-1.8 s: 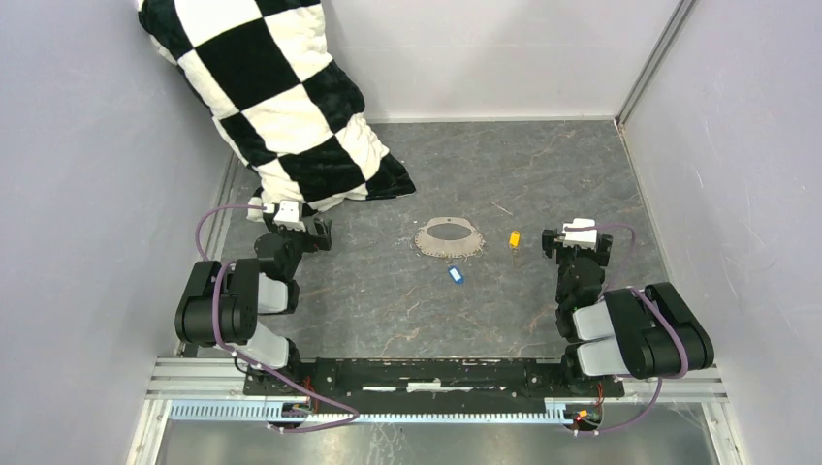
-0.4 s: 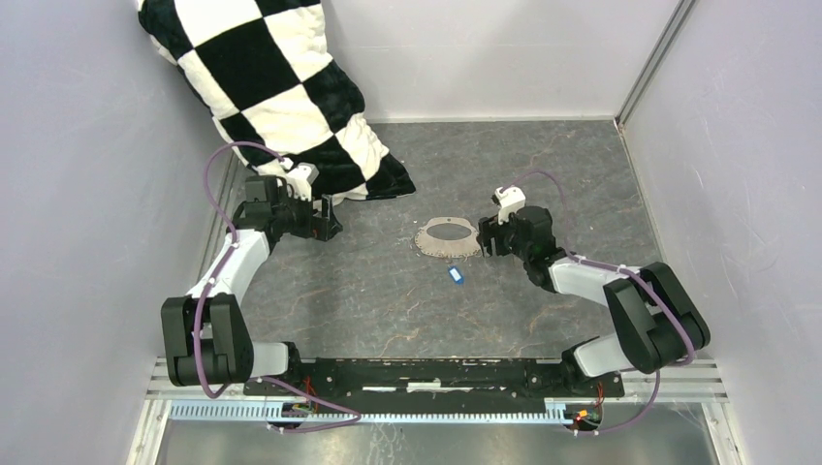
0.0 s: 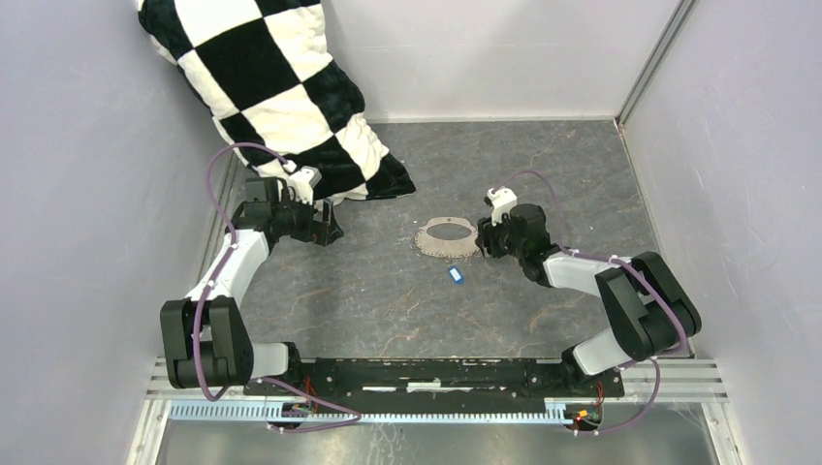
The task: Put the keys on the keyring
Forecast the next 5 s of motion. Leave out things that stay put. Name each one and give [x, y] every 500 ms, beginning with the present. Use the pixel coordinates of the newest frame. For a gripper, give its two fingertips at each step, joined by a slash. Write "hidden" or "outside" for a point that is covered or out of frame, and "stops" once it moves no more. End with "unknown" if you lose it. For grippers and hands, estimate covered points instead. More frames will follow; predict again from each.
metal keyring plate: [448, 238] [448, 238] [447, 236] [422, 235] [378, 258] [381, 281] [390, 286] [372, 280] [361, 282] [373, 290] [381, 294]
blue-tagged key: [455, 274] [455, 274] [455, 274] [421, 263] [359, 298] [373, 327] [403, 335] [371, 322] [352, 327] [379, 339] [386, 342]
robot's left gripper: [315, 225]/[342, 232] [314, 223]/[341, 232] [317, 226]/[342, 236] [330, 220]/[347, 239] [352, 237]/[354, 276] [365, 252]/[363, 276] [368, 263]/[365, 283] [366, 272]/[366, 272] [365, 278]/[365, 278] stops
robot's right gripper: [477, 241]/[490, 234] [481, 242]/[485, 240] [483, 238]/[483, 238] [444, 225]/[444, 225] [395, 246]/[395, 246] [378, 267]/[378, 267] [374, 270]/[374, 270] [369, 272]/[369, 272] [389, 273]/[392, 255] [382, 291]/[383, 274] [374, 285]/[375, 272]

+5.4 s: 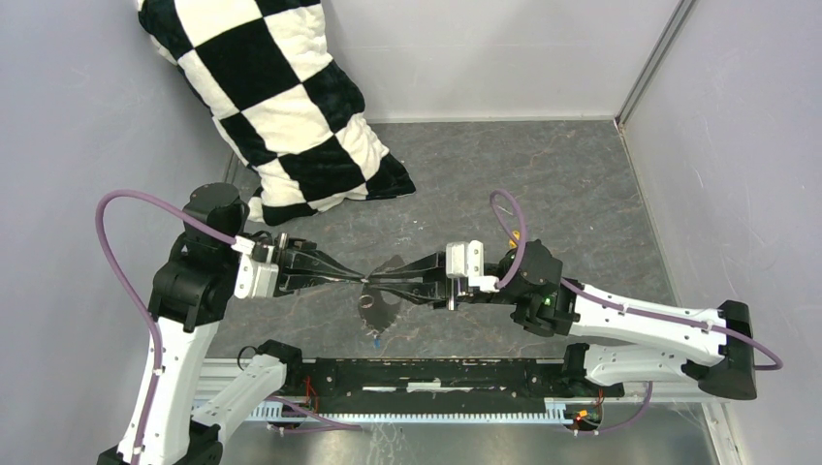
blue-tagged key: [376, 342] [375, 331] [373, 319] [370, 309] [374, 320] [379, 332] [378, 333] [372, 340] [366, 327] [360, 312] [356, 304]
robot's left gripper: [364, 279]/[364, 279] [367, 266]/[364, 289] [367, 262]/[367, 273] [369, 258]/[368, 272] [370, 265]/[370, 265] [372, 271]/[372, 271] [366, 271]/[366, 271] [365, 272]/[365, 272] [368, 268]/[368, 268] [371, 260]/[367, 279] [371, 260]/[370, 273]
robot's right gripper: [369, 283]/[369, 277] [373, 270]/[373, 270] [381, 259]/[381, 259] [376, 266]/[376, 266] [373, 266]/[373, 266] [403, 279]/[408, 259] [395, 274]/[399, 258] [382, 284]/[384, 266] [370, 280]/[371, 270] [367, 262]/[367, 262] [380, 261]/[380, 261]

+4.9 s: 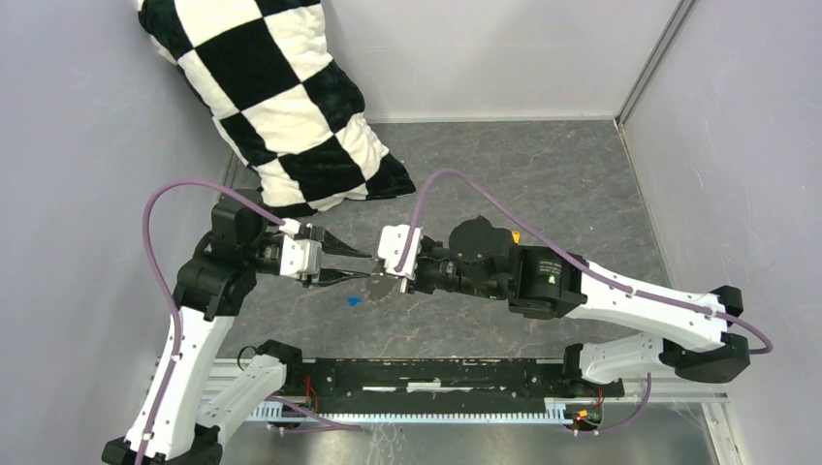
metal keyring plate: [383, 280] [378, 283] [399, 285] [385, 284] [369, 288] [382, 288] [379, 275] [377, 279] [369, 279] [382, 280] [399, 282]
blue-tagged key: [355, 301] [363, 314] [411, 336] [368, 325] [365, 334] [380, 333] [384, 317] [382, 323] [371, 322] [398, 325] [419, 327]
robot's left gripper: [371, 258]/[370, 274] [370, 266]/[370, 270] [372, 267]/[371, 274] [372, 269]/[370, 282] [371, 277]/[371, 277] [371, 276]/[371, 276] [368, 261]/[368, 261] [366, 260]/[366, 260] [366, 264]/[366, 264] [367, 264]/[367, 275] [373, 269]/[372, 277]
robot's right gripper: [380, 260]/[380, 260] [381, 266]/[381, 266] [387, 272]/[387, 272] [378, 272]/[378, 272] [372, 277]/[372, 277] [371, 281]/[375, 266] [368, 259]/[374, 237] [367, 265]/[369, 254] [364, 265]/[364, 260] [373, 267]/[373, 267] [386, 268]/[386, 268]

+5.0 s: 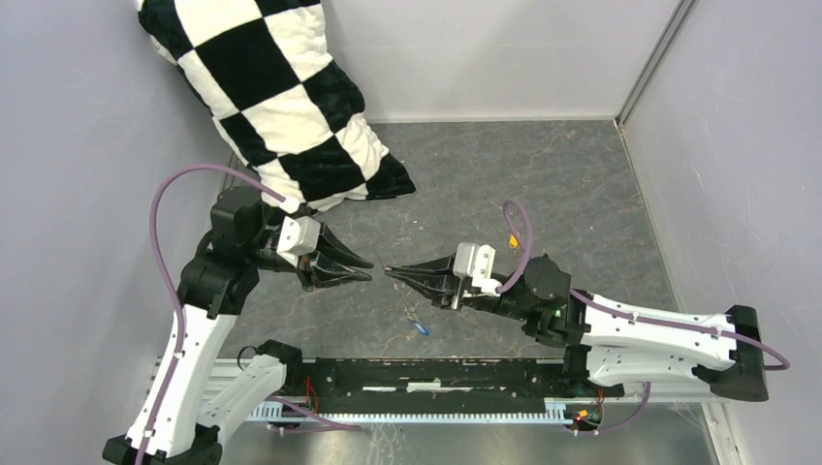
metal keyring plate: [399, 283] [379, 295] [376, 287] [386, 285] [428, 312] [439, 312] stops
blue-tagged key: [420, 328] [360, 328] [379, 330] [384, 331] [414, 341] stops
robot's right gripper: [386, 268]/[386, 268] [369, 274]/[369, 274] [367, 274]/[367, 274] [379, 267]/[381, 257] [382, 260]/[382, 260] [456, 320]/[466, 303] [461, 341]/[472, 329] [460, 335]/[467, 329] [461, 334]/[466, 329] [462, 335]/[468, 330] [468, 332]/[468, 332]

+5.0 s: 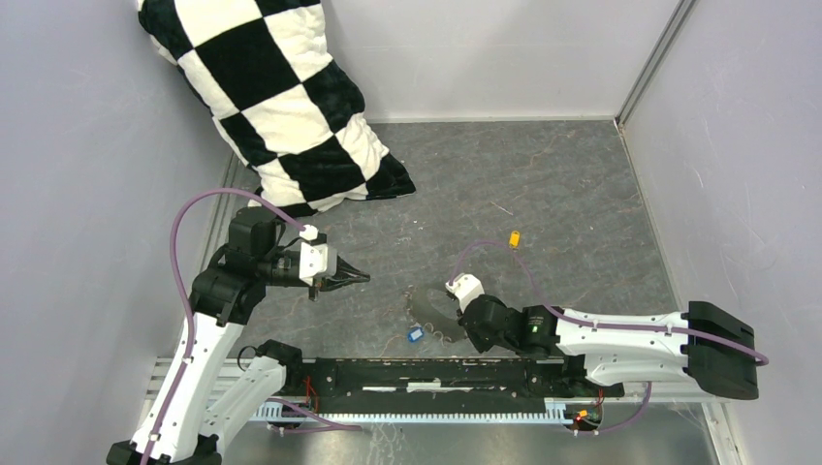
metal keyring plate: [439, 313] [424, 297] [403, 285] [375, 271] [371, 288] [378, 293] [383, 289] [376, 296] [382, 282] [382, 282] [375, 293]
blue-tagged key: [415, 335] [410, 328] [402, 306] [377, 307] [367, 346] [390, 359] [389, 330] [372, 340] [390, 328] [390, 323] [370, 337]
robot's right gripper: [468, 332]/[468, 332] [443, 307]/[443, 307] [398, 268]/[398, 268] [382, 272]/[382, 272] [374, 275]/[374, 275] [373, 278]/[373, 278] [371, 278]/[371, 278] [380, 291]/[382, 271] [387, 289]/[390, 264] [370, 281]/[371, 263] [370, 279]/[370, 279]

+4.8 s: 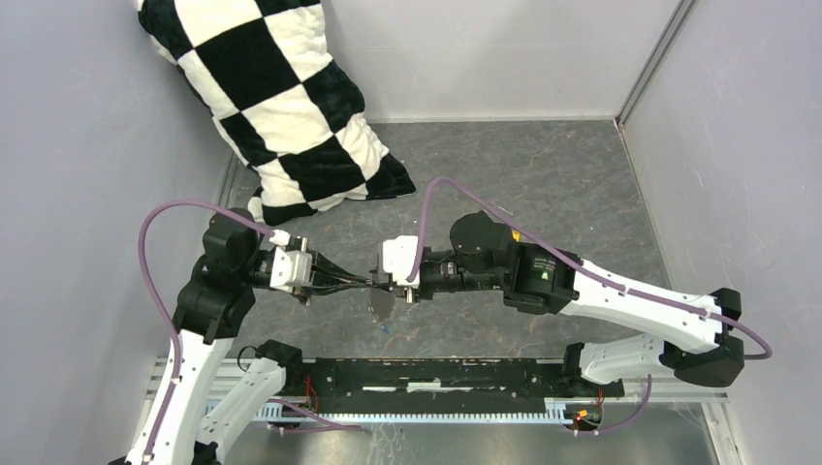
blue-tagged key: [385, 329] [351, 349] [368, 351] [393, 324] [384, 328] [373, 334] [362, 343] [389, 327] [379, 330] [374, 337] [371, 345]

